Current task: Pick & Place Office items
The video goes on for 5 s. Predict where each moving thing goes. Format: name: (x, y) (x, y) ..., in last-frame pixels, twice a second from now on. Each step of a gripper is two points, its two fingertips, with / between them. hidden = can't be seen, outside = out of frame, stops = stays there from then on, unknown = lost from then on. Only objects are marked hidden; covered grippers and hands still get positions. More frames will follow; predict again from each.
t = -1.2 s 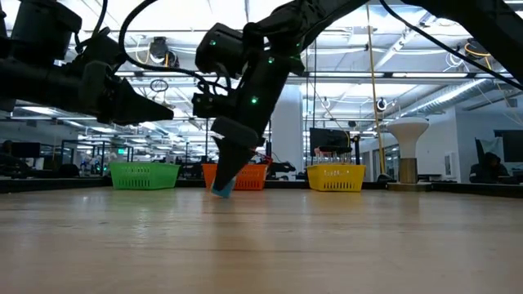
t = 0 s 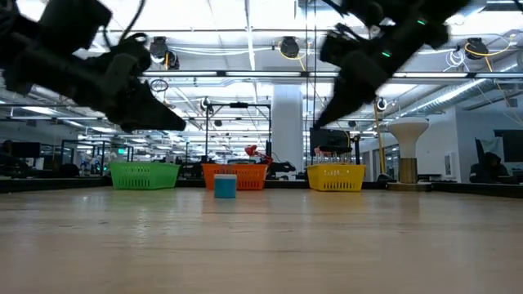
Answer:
blue cube: (225, 186) (225, 186) (225, 186) (225, 186) (225, 186) (210, 171) (177, 128) (153, 150) hidden hidden hidden
robot's left gripper: (185, 124)/(185, 123) (199, 106)/(201, 104) (215, 137)/(234, 128) (216, 172)/(242, 169) (219, 185)/(239, 185) (218, 184)/(228, 184) (175, 118)/(185, 117) (144, 152)/(154, 153) (143, 168)/(153, 168) (142, 171)/(153, 171) (136, 174)/(148, 174)
robot's right gripper: (308, 126)/(308, 126) (356, 118)/(356, 118) (362, 100)/(362, 100) stops

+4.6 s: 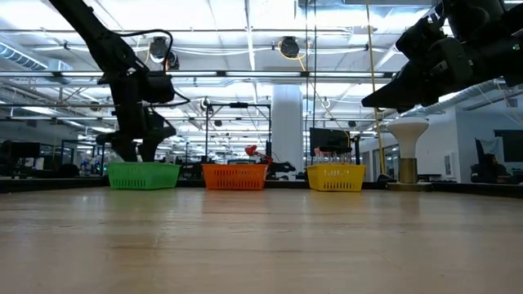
robot's left gripper: (139, 173)/(151, 173) (137, 173)/(147, 173) (161, 141)/(164, 140) (191, 105)/(191, 105) (184, 85)/(184, 84) (157, 75)/(157, 75) (142, 83)/(142, 82) (138, 67)/(138, 66) (139, 83)/(139, 82) stops
robot's right gripper: (362, 98)/(362, 98) (362, 97)/(362, 97) (362, 97)/(362, 97) (360, 98)/(360, 98) (386, 111)/(386, 111) (402, 93)/(402, 93) (400, 100)/(400, 100) (399, 95)/(399, 95) (399, 88)/(399, 88) stops

